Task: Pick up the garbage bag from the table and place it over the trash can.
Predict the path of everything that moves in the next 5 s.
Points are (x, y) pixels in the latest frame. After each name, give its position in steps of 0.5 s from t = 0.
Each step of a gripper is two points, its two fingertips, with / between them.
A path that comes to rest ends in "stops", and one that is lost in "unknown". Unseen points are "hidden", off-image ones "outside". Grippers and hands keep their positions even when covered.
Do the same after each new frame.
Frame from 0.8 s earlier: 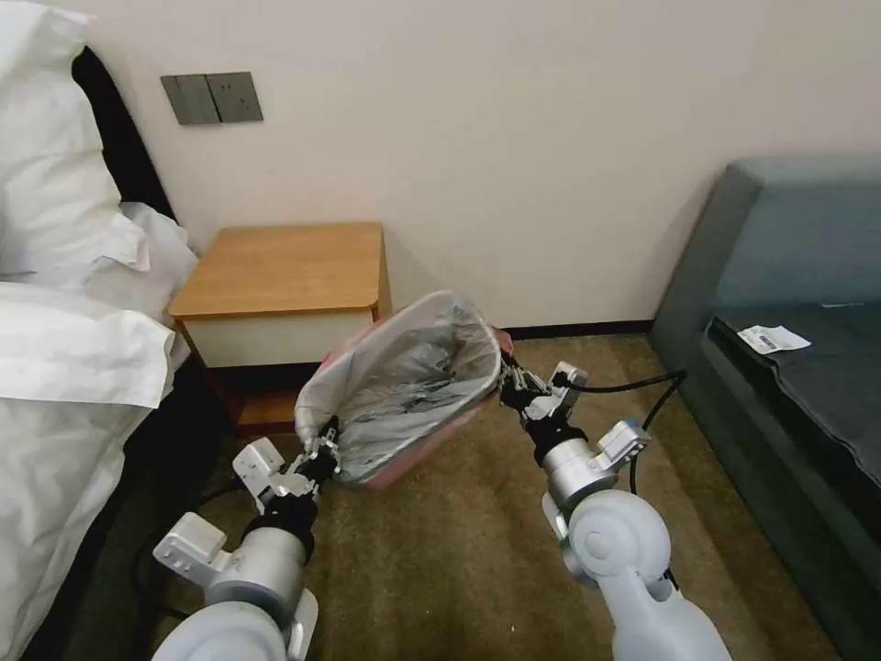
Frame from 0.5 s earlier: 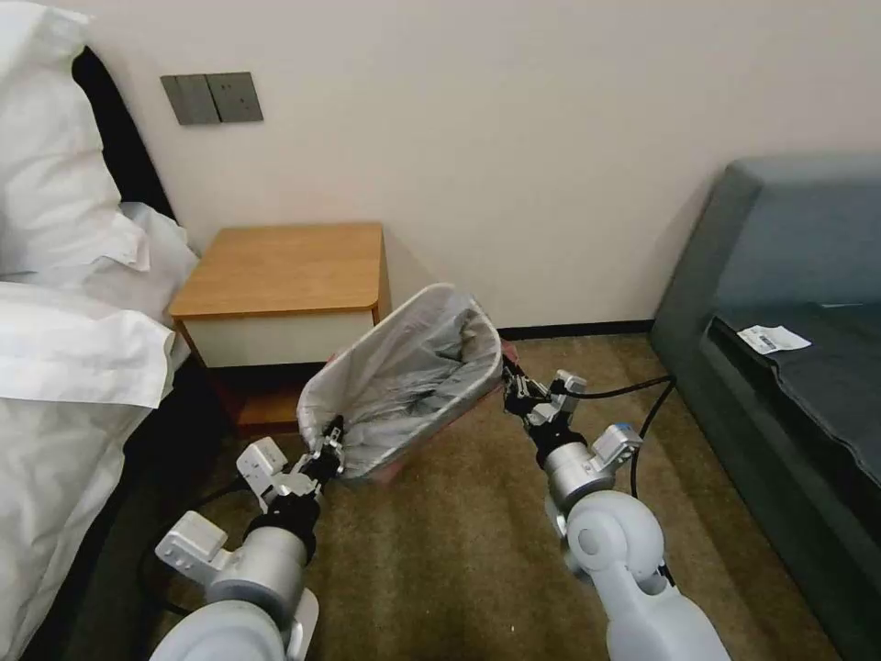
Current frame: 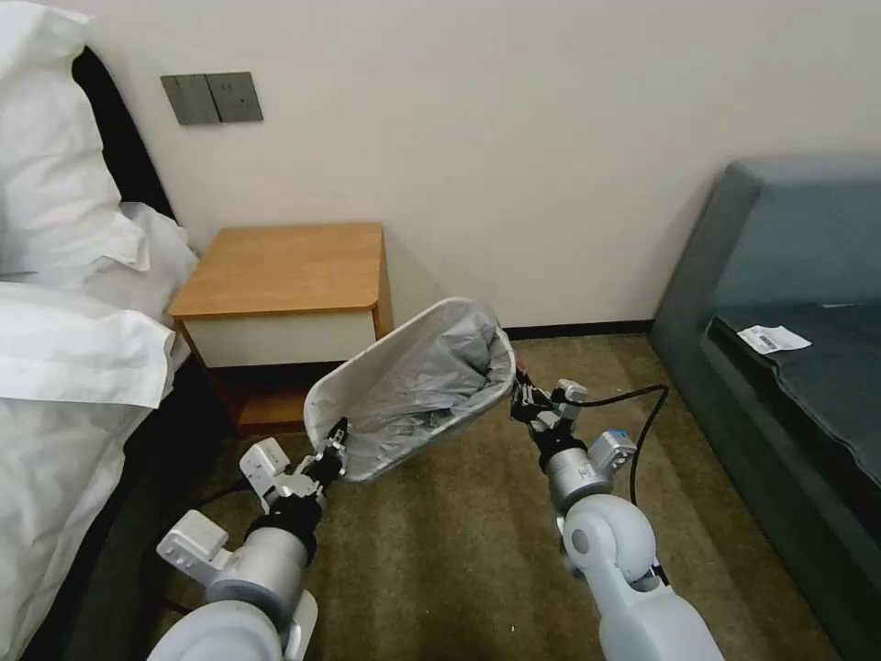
green trash can: (410, 393) (383, 372) (381, 408) (368, 420) (370, 430) (370, 426) (372, 426) (375, 432) (377, 437) stops
translucent garbage bag: (410, 390) (384, 369) (380, 403) (368, 416) (370, 424) (370, 421) (372, 420) (375, 426) (377, 431) stops
robot's left gripper: (338, 420)/(340, 418) (307, 400)/(309, 397) (300, 409)/(303, 407) (287, 405)/(291, 404) (292, 410)/(295, 409) (296, 408)/(299, 407) (298, 404)/(301, 404) (297, 410)/(300, 409) (316, 412)/(319, 412) (317, 416)/(320, 416) (305, 417)/(309, 417)
robot's right gripper: (515, 366)/(515, 366) (544, 376)/(520, 372) (598, 287)/(545, 303) (456, 361)/(449, 374) (448, 404)/(448, 405) (391, 410)/(391, 410) (363, 428)/(363, 428) (367, 413)/(367, 413) (358, 419)/(358, 419) (350, 418)/(350, 418) (351, 442)/(351, 443)

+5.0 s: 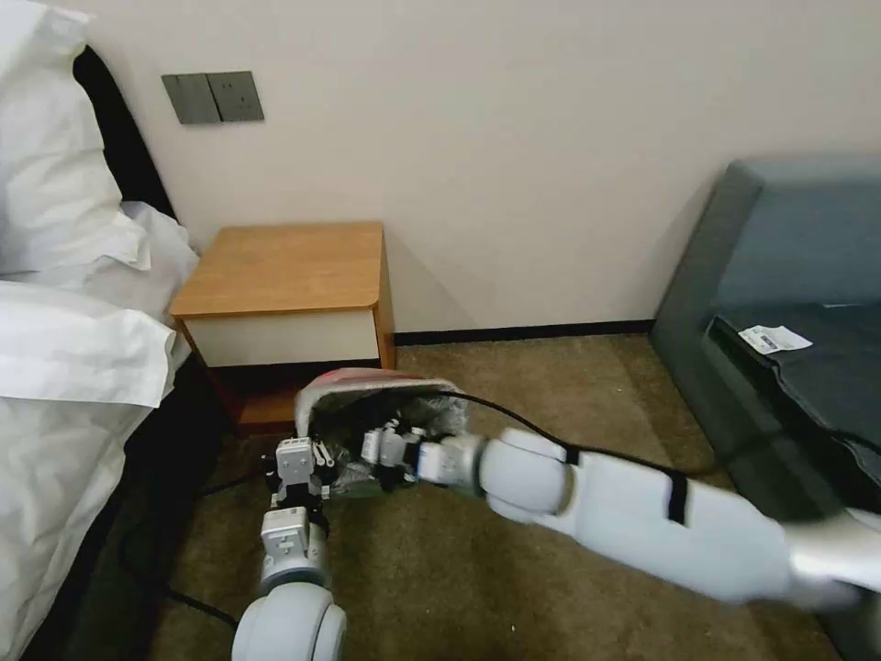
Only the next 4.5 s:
green trash can: (380, 441) (401, 457) (432, 507) (436, 514) (439, 509) (443, 514) (442, 494) stops
translucent garbage bag: (380, 434) (401, 453) (432, 503) (436, 509) (440, 505) (443, 509) (443, 486) stops
robot's left gripper: (305, 417)/(309, 417) (325, 445)/(328, 445) (358, 491)/(361, 490) (364, 501)/(366, 500) (370, 504)/(372, 503) (363, 506)/(382, 500) (346, 507)/(395, 491) (321, 485)/(378, 468) (293, 439)/(355, 428) unknown
robot's right gripper: (351, 442)/(351, 443) (493, 319)/(483, 329) (596, 297)/(539, 323) (580, 313)/(506, 350) (575, 316)/(502, 353) (575, 314)/(502, 352) (574, 313)/(501, 350) (579, 325)/(505, 352) (549, 393)/(489, 400) unknown

